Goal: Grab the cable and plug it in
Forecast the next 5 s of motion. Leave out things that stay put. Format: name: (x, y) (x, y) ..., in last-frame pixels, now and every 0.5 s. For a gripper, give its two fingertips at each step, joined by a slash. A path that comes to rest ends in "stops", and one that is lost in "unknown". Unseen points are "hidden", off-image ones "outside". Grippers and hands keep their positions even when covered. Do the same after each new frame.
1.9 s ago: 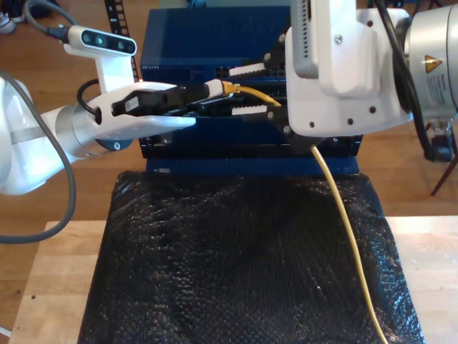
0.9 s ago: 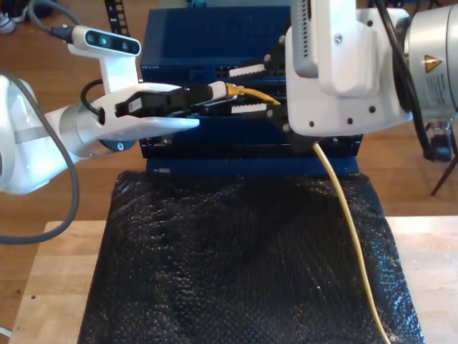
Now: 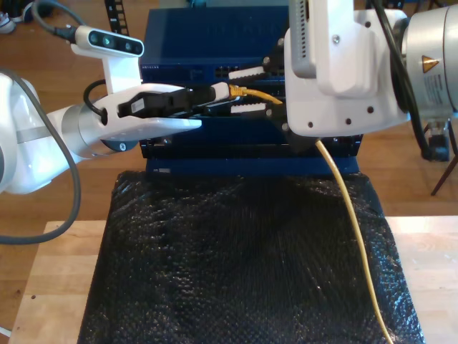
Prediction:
yellow ethernet cable: (343, 191) (347, 191) (359, 189) (358, 187) (368, 186) (397, 189) (403, 193) (403, 204) (411, 214) (416, 218) (416, 219)
robot's left gripper: (229, 100)/(223, 99) (229, 100)/(224, 99) (229, 100)/(223, 99) (236, 107)/(197, 99) (223, 85)/(188, 76) (178, 103)/(164, 98) (130, 133)/(126, 138) (64, 164)/(56, 190) (21, 227)/outside outside outside
robot's right gripper: (241, 108)/(239, 83) (241, 107)/(239, 84) (240, 100)/(239, 90) (240, 100)/(239, 90) (245, 84)/(245, 75) (314, 75)/(316, 67) (327, 156)/(328, 150) (345, 194)/(345, 188) (368, 205)/(368, 200) (372, 209)/(372, 204) (372, 210)/(372, 205)

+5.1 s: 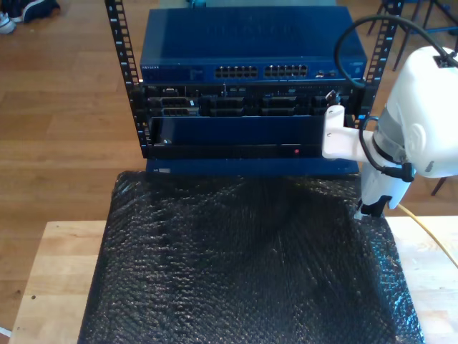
yellow ethernet cable: (416, 219) (414, 221) (413, 220) (411, 219) (407, 223) (400, 237) (395, 233) (403, 218) (405, 207) (388, 198) (380, 204)
robot's right gripper: (371, 210)/(372, 205) (369, 211)/(369, 206) (369, 211)/(369, 206) (362, 195)/(363, 190) (351, 175)/(351, 170) (335, 187)/(335, 181) (325, 163)/(325, 158) (344, 134)/(344, 129) (344, 121)/(344, 115) (325, 100)/(325, 94) (302, 118)/(301, 112)

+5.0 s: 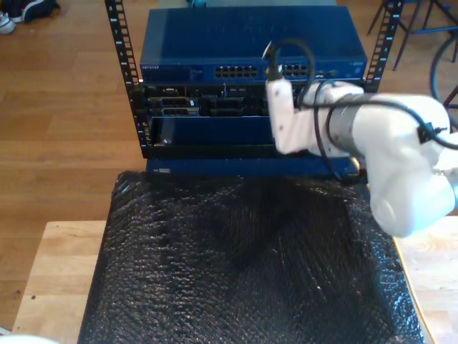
yellow ethernet cable: (380, 204) (378, 204) (371, 201) (366, 195) (371, 192) (370, 193) (370, 194) (369, 196) stops
robot's right gripper: (304, 115)/(303, 109) (300, 120)/(299, 114) (286, 105)/(285, 99) (287, 88)/(287, 82) (308, 82)/(309, 76) (312, 81)/(313, 76) (302, 83)/(303, 78) (305, 78)/(307, 74) (308, 82)/(309, 78) (311, 85)/(312, 80) (309, 79)/(310, 75)

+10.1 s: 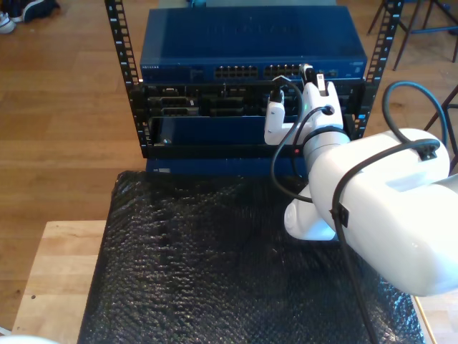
robot's right gripper: (311, 76)/(312, 72) (311, 77)/(311, 73) (310, 76)/(311, 72) (308, 77)/(309, 72) (308, 76)/(308, 72) (307, 77)/(308, 73) (303, 82)/(309, 66) (300, 96)/(308, 70) (307, 93)/(316, 62) (348, 92)/(357, 54) (401, 91)/(399, 49)

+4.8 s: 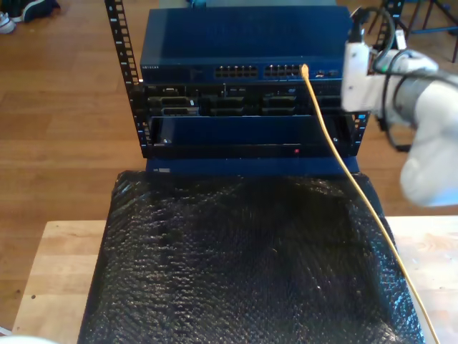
robot's right gripper: (379, 96)/(383, 55) outside/(448, 70) outside outside outside outside outside outside outside stops

